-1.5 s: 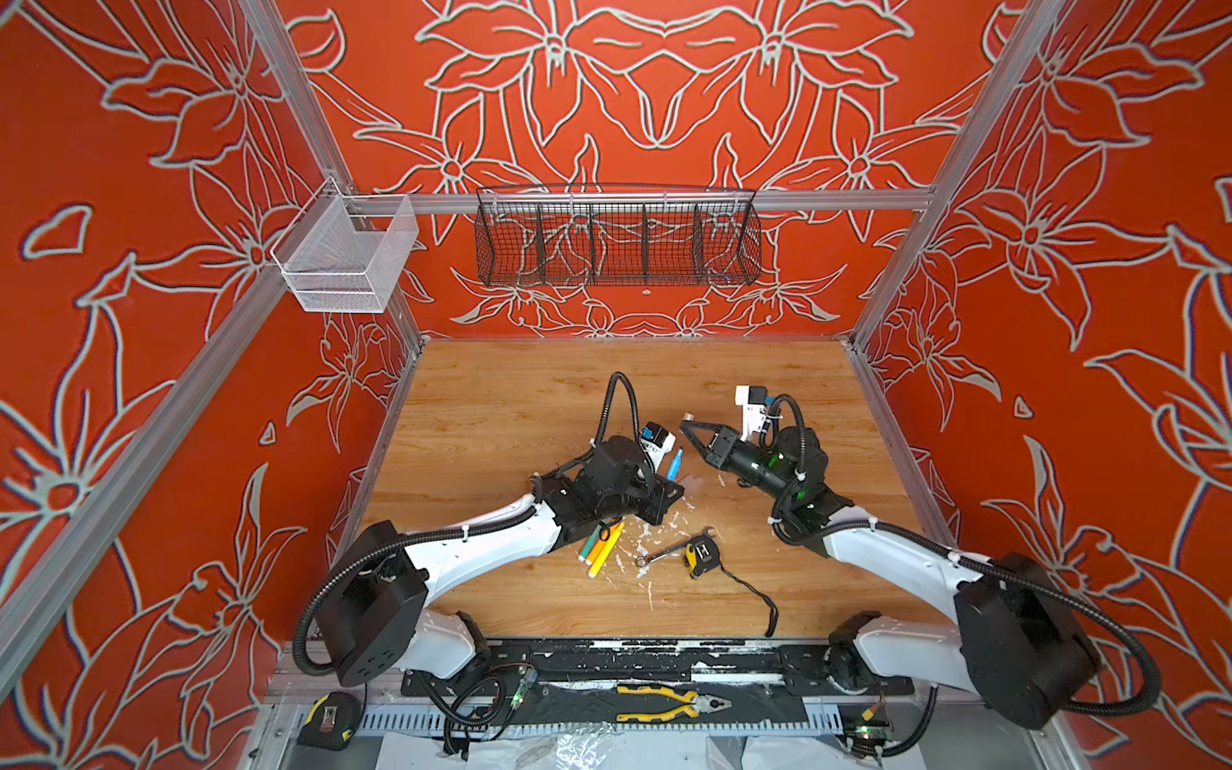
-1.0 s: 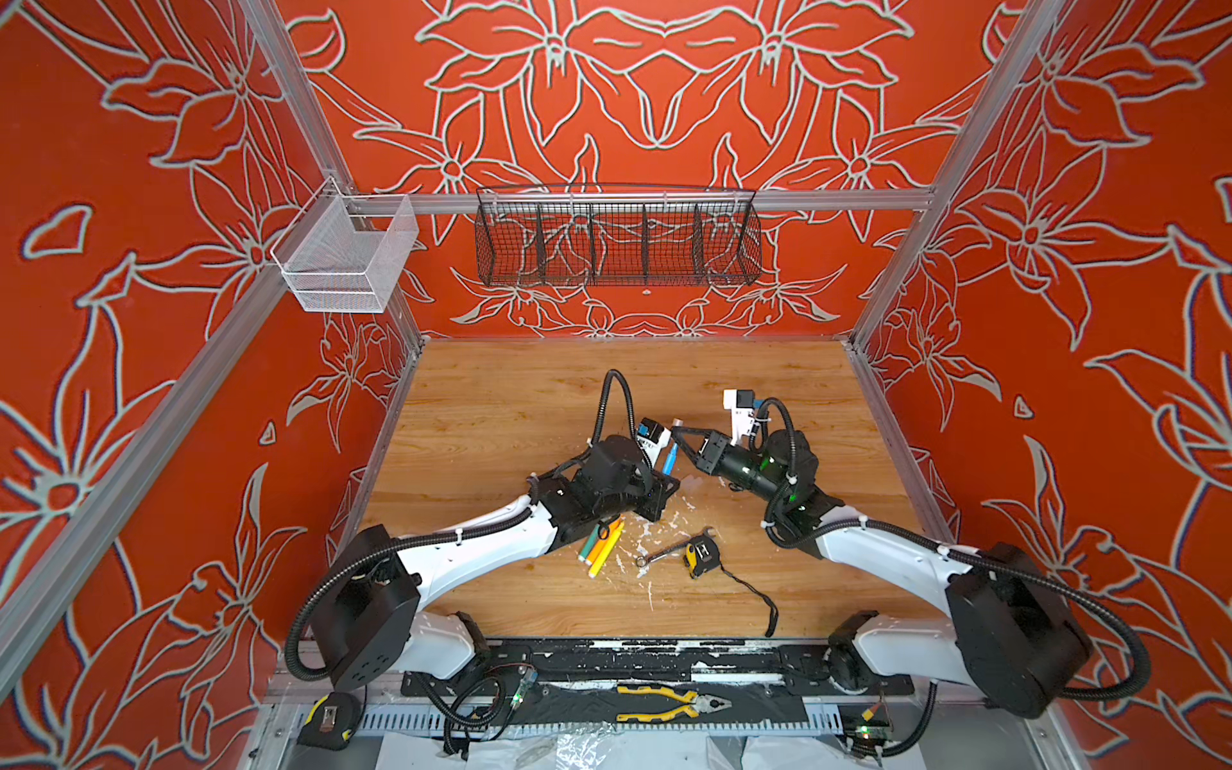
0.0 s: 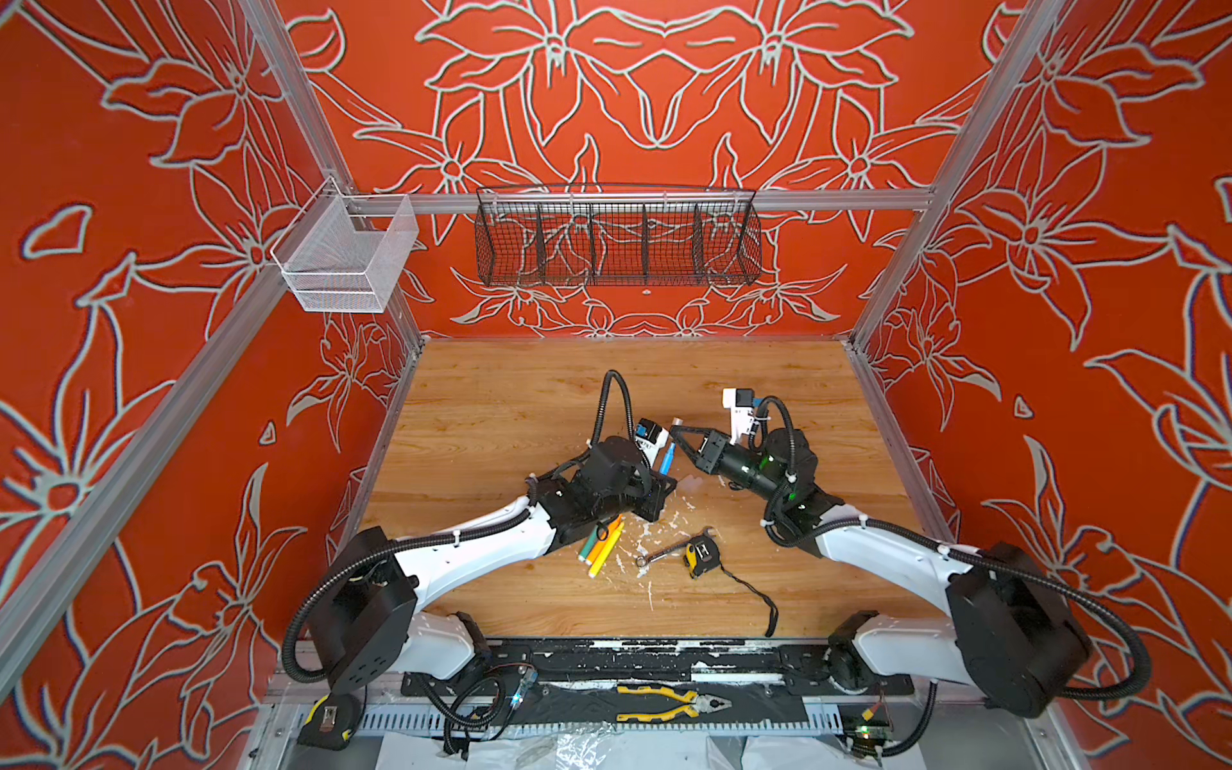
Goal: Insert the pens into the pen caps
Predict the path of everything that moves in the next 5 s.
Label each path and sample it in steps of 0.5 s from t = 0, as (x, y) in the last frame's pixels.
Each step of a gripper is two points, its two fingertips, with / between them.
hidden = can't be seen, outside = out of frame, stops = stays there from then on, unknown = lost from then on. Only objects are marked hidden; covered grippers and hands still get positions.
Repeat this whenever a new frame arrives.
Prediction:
blue pen: (666, 464) (659, 465) (653, 466) (658, 465) (664, 464) (668, 464) (670, 467) (671, 469) (676, 463) (682, 452) (688, 441)
clear pen cap: (676, 425) (668, 429) (660, 433) (667, 436) (674, 439) (680, 441) (680, 444) (681, 447) (686, 442) (693, 431) (700, 420)
robot's left gripper: (669, 481)/(674, 484) (666, 479)/(671, 482) (657, 482)/(663, 484) (654, 484)/(659, 486) (661, 484)/(666, 487) (674, 485)/(679, 488) (674, 488)/(679, 491) (675, 489)/(680, 492) (671, 487)/(676, 490) (688, 470)/(693, 473) (692, 452)/(698, 456)
robot's right gripper: (670, 430)/(673, 431) (668, 430)/(671, 431) (654, 439)/(657, 439) (649, 448)/(652, 447) (681, 429)/(693, 429) (685, 432)/(694, 433) (681, 432)/(689, 432) (674, 435)/(678, 436) (669, 436)/(671, 437) (688, 422)/(691, 421) (699, 411)/(702, 410)

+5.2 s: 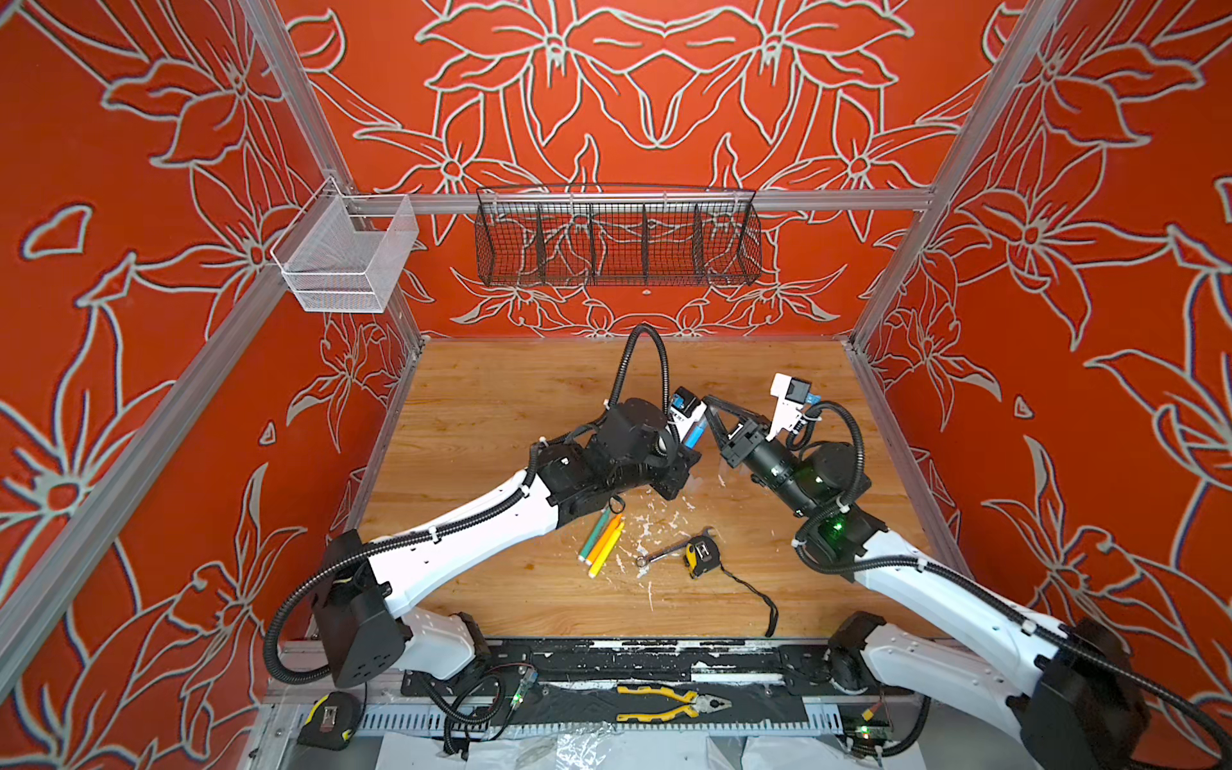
blue pen: (691, 437) (655, 409) hidden hidden hidden (576, 504) stops
pink pen: hidden (620, 475) (620, 475) (620, 475) (620, 475) (620, 475) (620, 475) hidden hidden (647, 414) (656, 429)
clear pen cap: (703, 416) (664, 386) hidden hidden hidden hidden (574, 527) stops
robot's left gripper: (690, 445)/(695, 449) (684, 440)/(689, 444) (614, 453)/(620, 455) (580, 479)/(586, 480) (573, 503)/(579, 503) (568, 497)/(586, 497) (600, 465)/(619, 469) (609, 477)/(625, 481) (615, 482)/(618, 483) (627, 460)/(631, 461) (645, 462)/(649, 463)
robot's right gripper: (698, 405)/(701, 405) (695, 400)/(698, 400) (690, 462)/(714, 460) (703, 463)/(731, 465) (703, 467)/(732, 469) (704, 468)/(732, 470) (707, 466)/(736, 469) (709, 465)/(738, 469) (708, 466)/(737, 469) (722, 456)/(750, 463) (724, 434)/(749, 439)

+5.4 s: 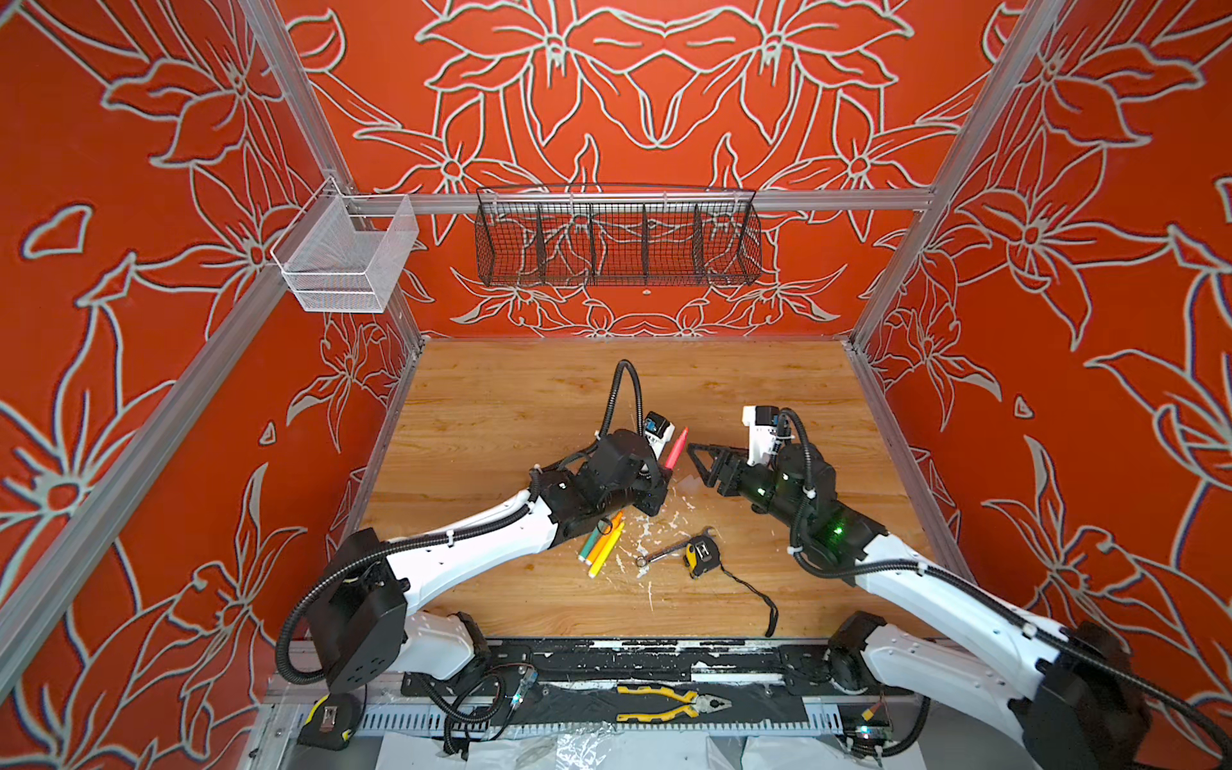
pink pen: (672, 454) (681, 463) (687, 470) (686, 468) (682, 466) (674, 465) (650, 452) (645, 448) (652, 450) (659, 452) (664, 453)
robot's left gripper: (665, 470)/(669, 473) (676, 473)/(680, 476) (683, 483)/(687, 486) (681, 480)/(689, 486) (679, 480)/(684, 484) (676, 480)/(685, 487) (664, 475)/(669, 478) (640, 462)/(645, 463) (653, 468)/(658, 470) (661, 470)/(666, 473) (663, 472)/(668, 475)
robot's right gripper: (689, 447)/(709, 448) (679, 450)/(696, 452) (686, 450)/(691, 451) (683, 448)/(687, 449) (678, 447)/(682, 448) (672, 451)/(675, 453) (670, 454)/(682, 459) (707, 448)/(730, 455) (712, 454)/(732, 459) stops

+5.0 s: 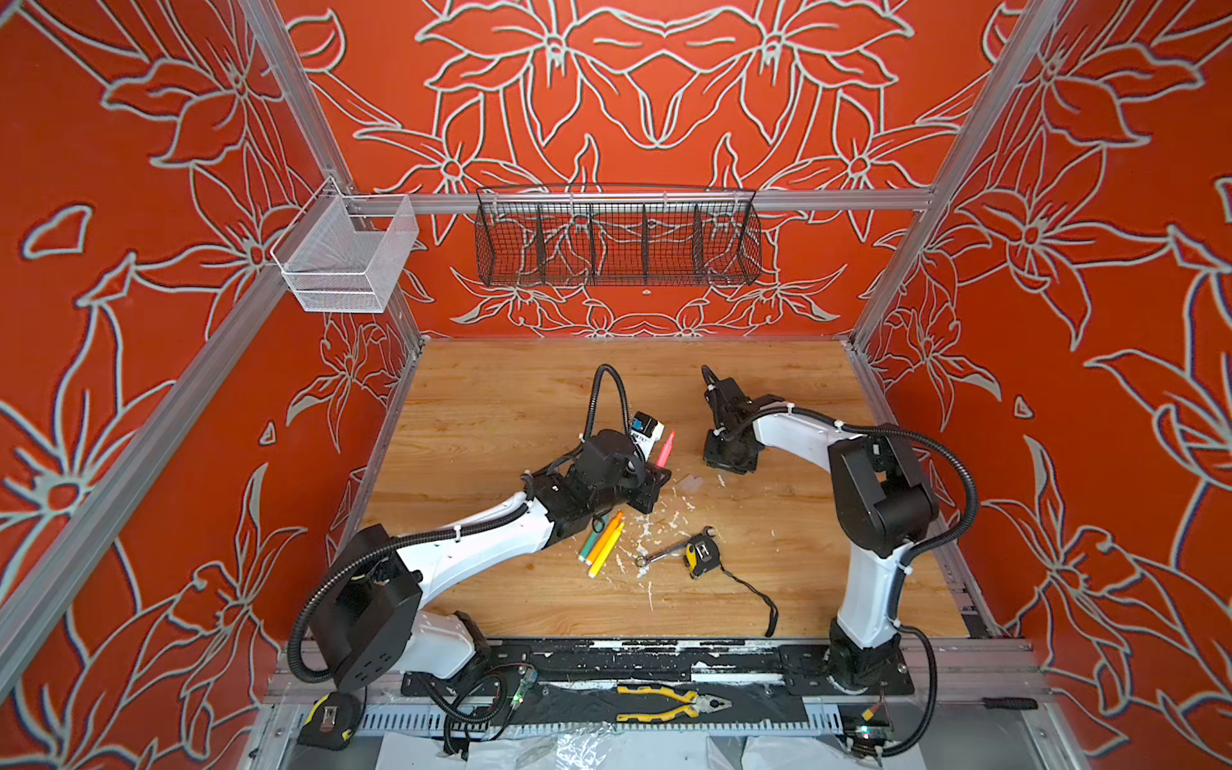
pink pen: (664, 452) (664, 455) (664, 456) (668, 458) (680, 465) (694, 474) (700, 475) (699, 472) (696, 468) stops
clear pen cap: (724, 474) (724, 474) (724, 474) hidden (732, 441) (733, 433) (726, 427) (714, 430) (708, 430) stops
robot's left gripper: (663, 472)/(668, 475) (663, 475)/(668, 477) (662, 474)/(667, 477) (665, 473)/(670, 476) (679, 484)/(684, 487) (694, 492)/(698, 496) (699, 498)/(704, 502) (695, 493)/(700, 496) (689, 486)/(694, 489) stops
robot's right gripper: (714, 464)/(729, 468) (716, 463)/(729, 467) (720, 463)/(727, 465) (720, 467)/(727, 469) (724, 445)/(729, 448) (739, 431)/(742, 433) (728, 422)/(731, 423) (712, 428)/(714, 430) (700, 433)/(701, 434) (706, 427)/(708, 428) (710, 428)/(712, 430)

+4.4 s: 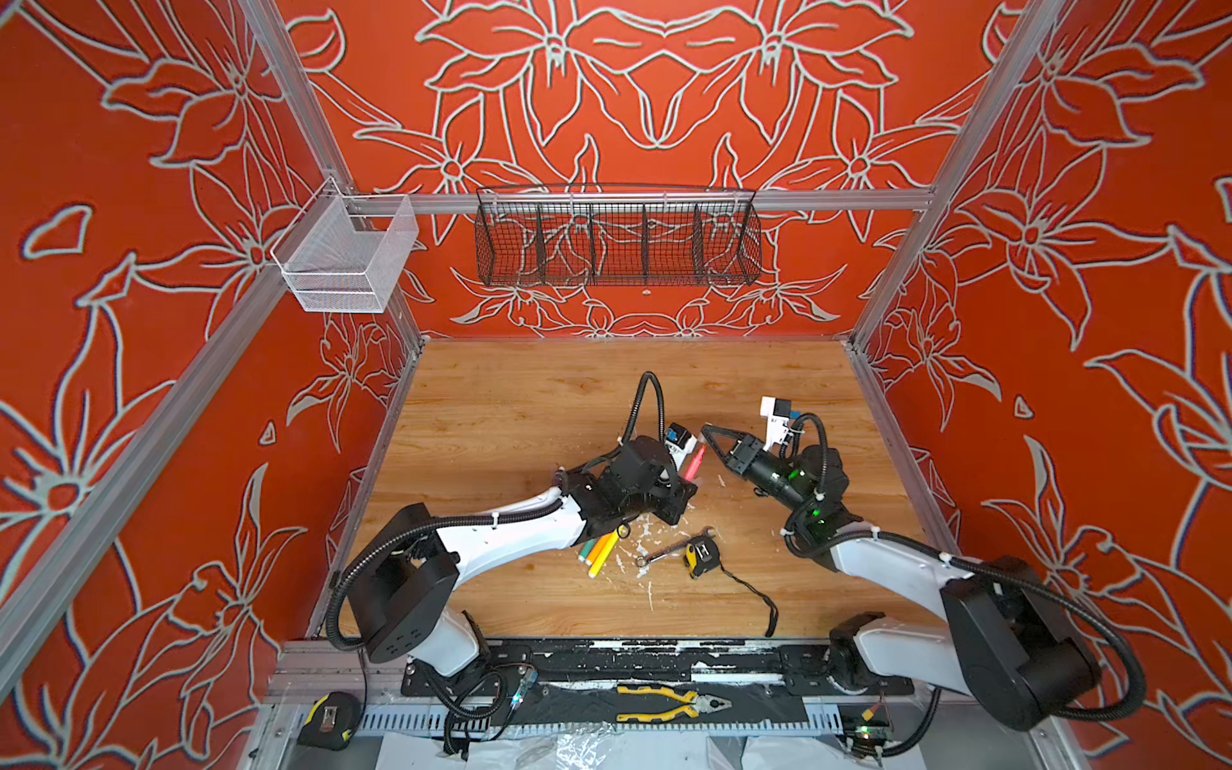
pink pen: (693, 464) (691, 466) (690, 467) (685, 468) (678, 470) (669, 473) (663, 471) (658, 471) (659, 463) (674, 462) (684, 469)
clear pen cap: (703, 431) (702, 433) (701, 434) (696, 436) (688, 439) (680, 440) (670, 442) (664, 447) (667, 440) (685, 440) (695, 449)
robot's left gripper: (689, 486)/(694, 489) (686, 490)/(691, 493) (687, 487)/(691, 491) (685, 487)/(690, 490) (674, 487)/(679, 490) (669, 493)/(674, 496) (662, 490)/(667, 493) (659, 487)/(663, 489) (659, 479)/(664, 482) (671, 478)/(676, 481) (688, 489)/(692, 493)
robot's right gripper: (703, 429)/(704, 430) (711, 427)/(713, 429) (704, 432)/(706, 434) (697, 436)/(699, 437) (687, 439)/(688, 439) (675, 442)/(678, 443) (670, 442)/(672, 442) (663, 447)/(666, 447) (664, 450)/(671, 453) (700, 434)/(707, 433) (707, 440)/(715, 440)

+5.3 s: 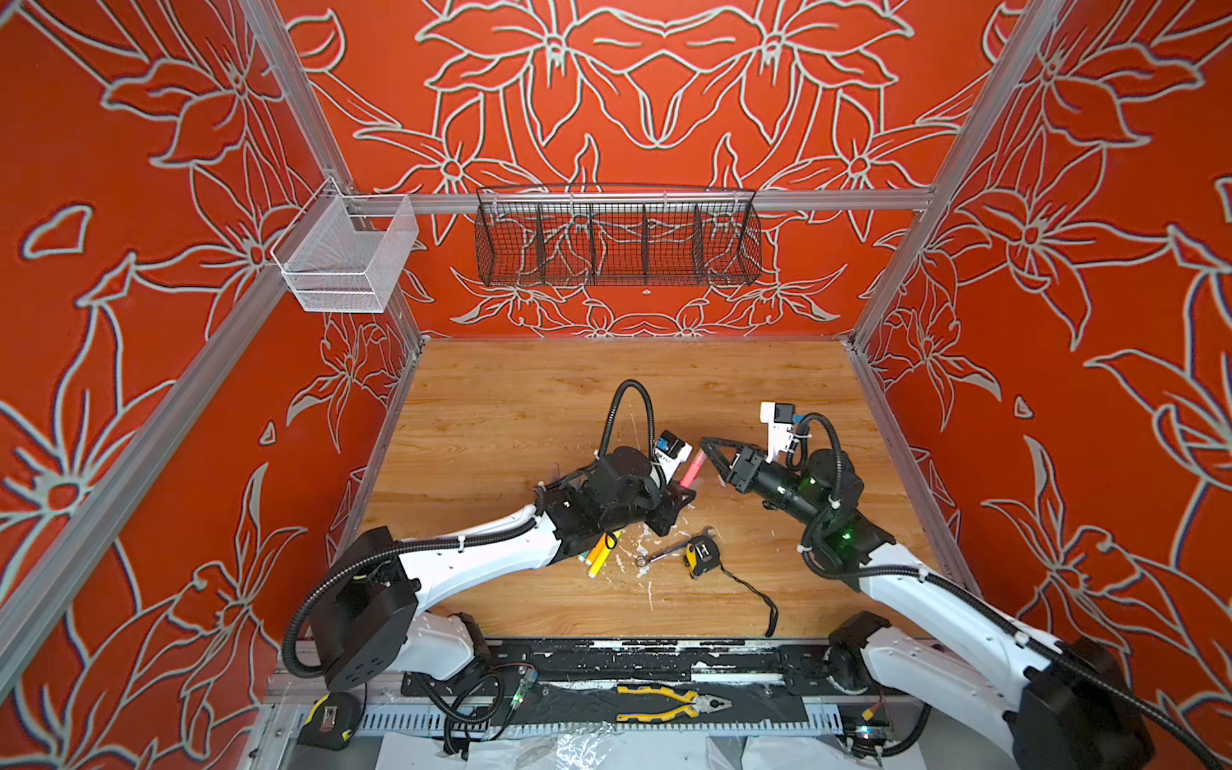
pink pen: (689, 474) (691, 475) (683, 475) (656, 479) (647, 467) (650, 452) (652, 444) (634, 443) hidden hidden hidden
clear pen cap: (699, 454) (701, 456) (693, 456) (662, 459) (653, 446) (657, 430) (660, 420) (641, 420) hidden hidden hidden
robot's left gripper: (688, 491)/(693, 495) (690, 494)/(694, 498) (680, 491)/(685, 495) (650, 490)/(656, 494) (638, 483)/(643, 486) (653, 449)/(659, 453) (650, 450)/(655, 454) (647, 464)/(652, 468) (601, 490)/(607, 492) (583, 511)/(588, 512) (586, 506)/(593, 506)
robot's right gripper: (701, 441)/(708, 442) (694, 441)/(698, 441) (682, 443)/(686, 442) (649, 446)/(652, 445) (637, 441)/(640, 439) (653, 412)/(656, 409) (650, 413)/(654, 410) (649, 423)/(653, 421) (679, 459)/(700, 460) (677, 467)/(699, 471) (678, 466)/(699, 470)

